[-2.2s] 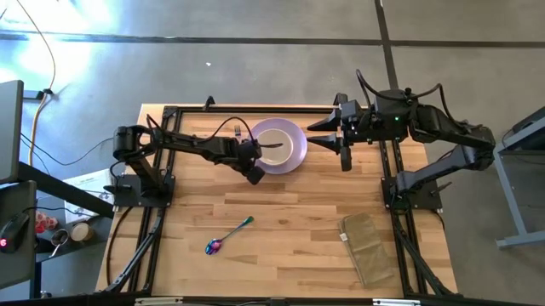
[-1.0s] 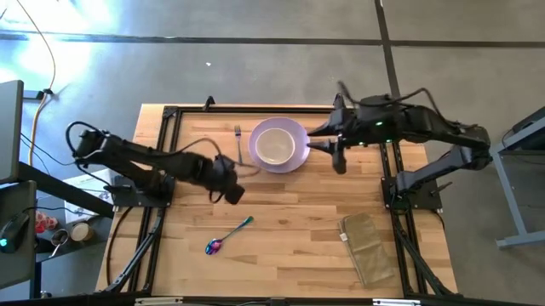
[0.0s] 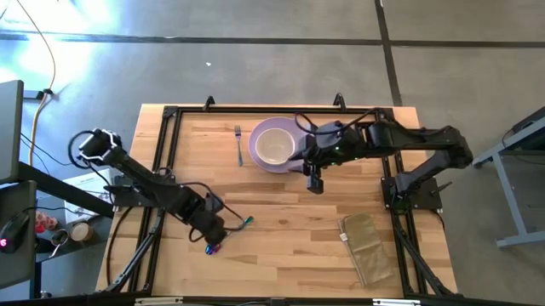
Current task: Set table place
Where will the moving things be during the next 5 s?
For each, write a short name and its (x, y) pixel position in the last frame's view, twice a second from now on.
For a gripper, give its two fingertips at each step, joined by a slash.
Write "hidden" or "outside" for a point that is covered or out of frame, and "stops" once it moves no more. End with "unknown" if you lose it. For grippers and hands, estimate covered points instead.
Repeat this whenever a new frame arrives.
iridescent metal spoon: (228, 236) (228, 236) (228, 236) (234, 220) (241, 203) (245, 193) (246, 194) (248, 196) (246, 191) (244, 186) (243, 179)
robot's left gripper: (211, 226)/(212, 227) (220, 232)/(226, 240) (223, 237)/(231, 245) (227, 239)/(227, 239) (259, 214)/(259, 214) (244, 199)/(244, 199) (245, 201)/(244, 202) (250, 202)/(250, 202) (259, 204)/(259, 204) (259, 203)/(257, 204) (267, 196)/(260, 203)
robot's right gripper: (289, 169)/(289, 160) (297, 166)/(297, 157) (303, 166)/(303, 157) (307, 163)/(307, 154) (319, 158)/(318, 149) (299, 171)/(297, 168) (265, 165)/(260, 159) (265, 175)/(256, 164) (264, 176)/(256, 165) (260, 172)/(260, 172) (259, 148)/(259, 147)

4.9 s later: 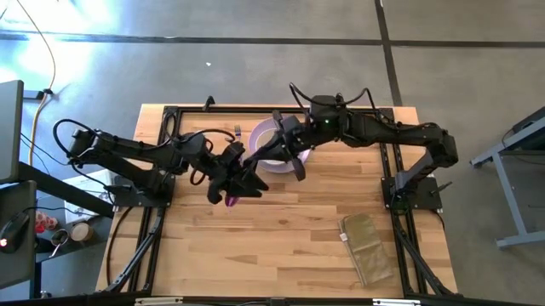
iridescent metal spoon: (243, 182) (246, 167) (248, 165) (259, 175) (266, 154) (273, 133) (274, 123) (296, 109) (316, 109) (299, 129) (282, 132)
robot's left gripper: (266, 196)/(260, 202) (271, 176)/(265, 184) (274, 168)/(268, 180) (272, 169)/(268, 181) (271, 170)/(268, 183) stops
robot's right gripper: (256, 152)/(256, 152) (265, 143)/(265, 143) (265, 148)/(265, 148) (268, 165)/(268, 165) (286, 153)/(286, 153) (286, 114)/(286, 114) (271, 117)/(271, 117) (294, 93)/(294, 93) (345, 99)/(345, 99) (306, 117)/(306, 117) (286, 122)/(286, 122)

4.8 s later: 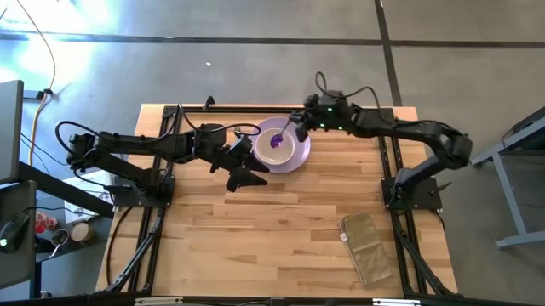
iridescent metal spoon: (283, 130) (281, 135) (280, 139) (278, 144) (278, 145) (278, 146) (278, 147) (275, 147) (274, 146) (275, 146) (279, 143)
robot's right gripper: (290, 117)/(290, 117) (285, 125)/(285, 125) (286, 126)/(286, 126) (287, 127)/(291, 123) (294, 118)/(299, 112) (282, 145)/(282, 145) (280, 150)/(280, 150) (279, 139)/(279, 139) (271, 146)/(271, 146) (271, 141)/(271, 141) (274, 133)/(274, 133)

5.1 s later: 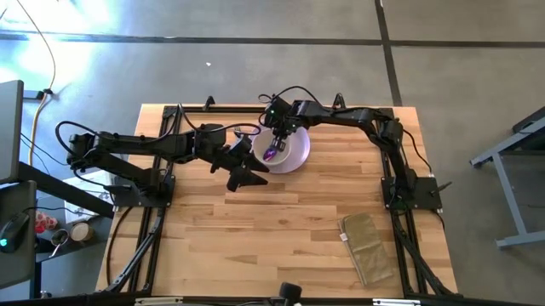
robot's left gripper: (269, 172)/(267, 183) (269, 172)/(267, 183) (269, 171)/(268, 183) (269, 172)/(267, 183) (269, 172)/(267, 183) (269, 171)/(268, 183) (269, 172)/(268, 183) (269, 172)/(268, 183) (269, 172)/(268, 183) (260, 174)/(258, 185) (231, 152)/(232, 164)
robot's right gripper: (275, 133)/(275, 133) (283, 131)/(283, 131) (270, 130)/(270, 130) (281, 149)/(281, 149) (283, 145)/(283, 145) (268, 143)/(268, 143) (281, 149)/(281, 149) (287, 147)/(287, 147) (274, 145)/(274, 145) (260, 161)/(260, 161) (253, 166)/(253, 166)

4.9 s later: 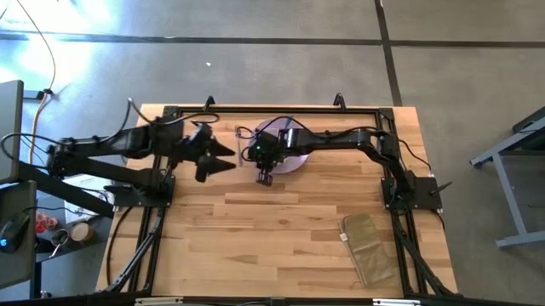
iridescent metal spoon: (281, 138) (283, 135) (283, 131) (282, 130) (280, 132) (280, 132) (279, 133) (279, 138) (277, 132) (276, 129) (275, 127)
white bowl: (272, 144) (274, 142) (275, 140) (276, 139) (276, 139) (276, 139) (276, 140) (279, 146) (279, 140) (279, 136) (279, 135)
robot's left gripper: (235, 155)/(236, 167) (225, 150)/(226, 161) stops
robot's right gripper: (257, 165)/(257, 165) (256, 170)/(256, 170) (262, 166)/(262, 166) (266, 154)/(266, 154) (295, 130)/(296, 128) (291, 133)/(296, 127) (291, 135)/(294, 132) (292, 134)/(293, 134) (292, 126)/(292, 126) (294, 117)/(294, 117) (295, 121)/(295, 121)

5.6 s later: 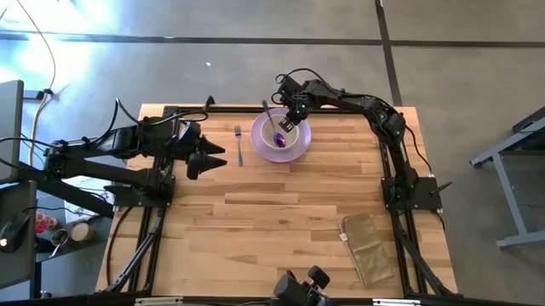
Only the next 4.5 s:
robot's left gripper: (225, 151)/(226, 162) (222, 149)/(228, 160) (228, 158)/(236, 169) (232, 155)/(232, 155) (234, 142)/(234, 142) (234, 135)/(234, 135) (238, 130)/(238, 130) (236, 132)/(236, 132) (236, 132)/(236, 132) (225, 140)/(225, 140)
robot's right gripper: (293, 121)/(295, 119) (295, 114)/(298, 111) (317, 118)/(317, 118) (344, 124)/(344, 124) (355, 113)/(355, 113) (354, 108)/(354, 108) stops

